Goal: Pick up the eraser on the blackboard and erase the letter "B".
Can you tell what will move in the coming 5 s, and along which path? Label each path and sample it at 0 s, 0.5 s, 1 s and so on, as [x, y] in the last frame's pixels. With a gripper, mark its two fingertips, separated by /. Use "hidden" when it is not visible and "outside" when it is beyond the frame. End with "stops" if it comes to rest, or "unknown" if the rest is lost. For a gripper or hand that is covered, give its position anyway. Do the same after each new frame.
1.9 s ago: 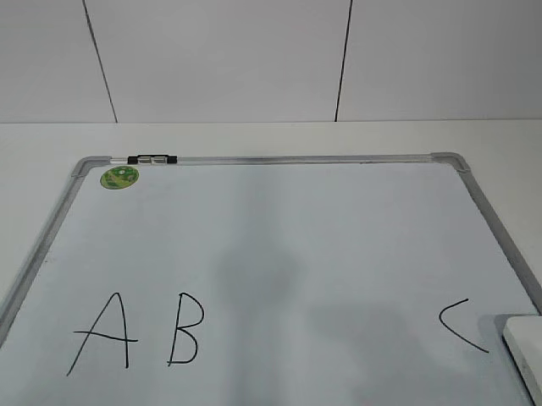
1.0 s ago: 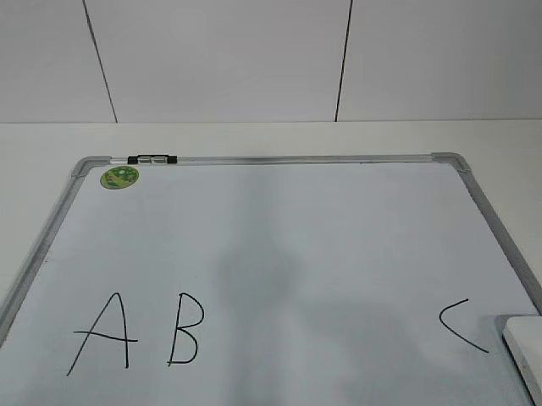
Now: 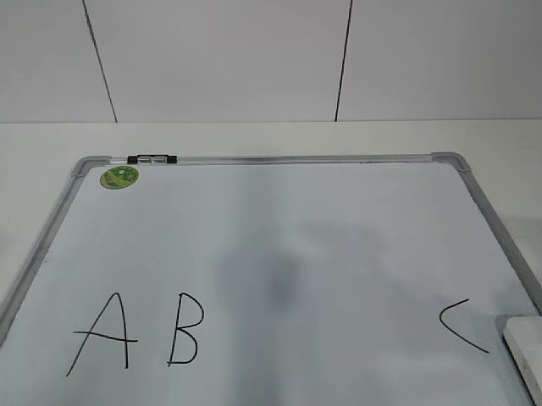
left gripper: outside outside outside [23, 259]/[0, 256] [29, 264]/[5, 262] [35, 270]/[13, 269] [33, 271]/[19, 270] stops

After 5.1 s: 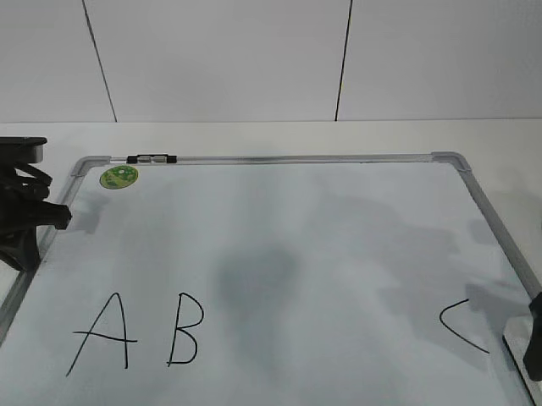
white board eraser: [540, 370] [540, 370] [540, 370] [540, 370] [540, 371] [540, 368] [539, 346] [514, 310] [369, 293] [270, 300] [242, 308]
right gripper: [534, 379]/[540, 372] [528, 389]/[540, 381] [528, 393]/[540, 382] [528, 395]/[540, 382] [528, 396]/[540, 383] [528, 393]/[540, 381] [522, 368]/[540, 354] [480, 315]/[537, 295] [330, 297]/[404, 272] [235, 314]/[301, 279] [212, 323]/[270, 288]

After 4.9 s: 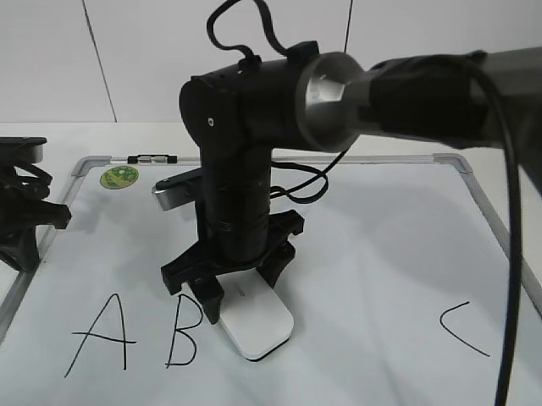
white board eraser: [242, 308] [238, 307] [204, 333] [207, 331] [242, 296] [245, 312] [248, 328] [248, 345] [232, 368] [216, 390] [252, 327]
right gripper: [213, 323]/[270, 288] [208, 325]/[266, 289] [173, 356]/[231, 312] [176, 354]/[233, 310] [212, 310]/[269, 278] [214, 330]/[270, 291] [217, 350]/[272, 305] [215, 369]/[270, 320] [199, 386]/[254, 340] [183, 403]/[239, 360] [219, 347]/[276, 305]

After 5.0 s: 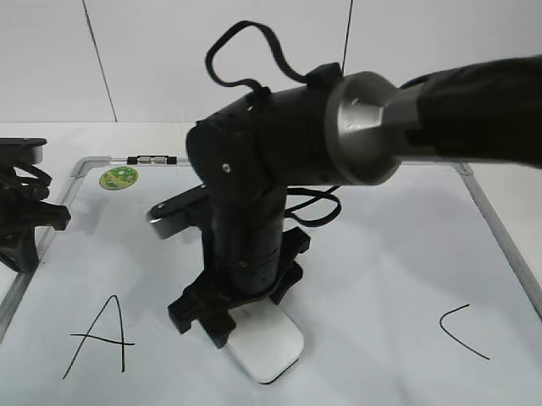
white board eraser: [252, 327] [265, 310] [283, 255] [355, 215] [429, 225] [461, 231] [478, 231] [488, 236] [490, 246] stops
right gripper: [219, 347]/[276, 305] [233, 326]/[290, 292] [250, 267]/[312, 239] [321, 222]/[384, 204] [395, 230]/[460, 217] [428, 237]/[492, 226] [447, 236]/[510, 228] [456, 241]/[519, 235] [457, 251]/[519, 245] [459, 253]/[521, 247] [462, 241]/[523, 240]

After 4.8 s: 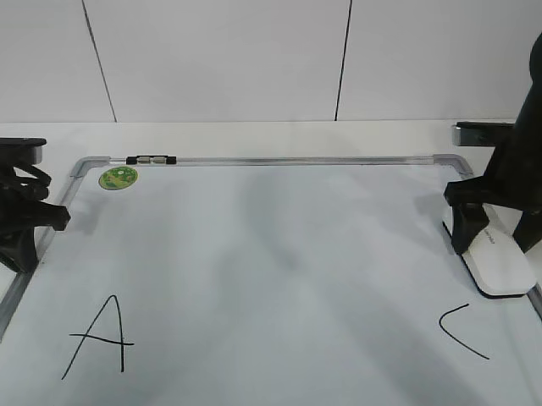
left gripper: [30, 273]/[20, 272] [30, 273]/[20, 272] [30, 273]/[20, 272] [32, 275]/[11, 272] [23, 277]/[0, 272] outside outside outside outside outside outside
right gripper: [459, 254]/[523, 252] [467, 215]/[525, 216] [499, 196]/[533, 200] [532, 197]/[540, 203] outside outside outside outside outside outside outside

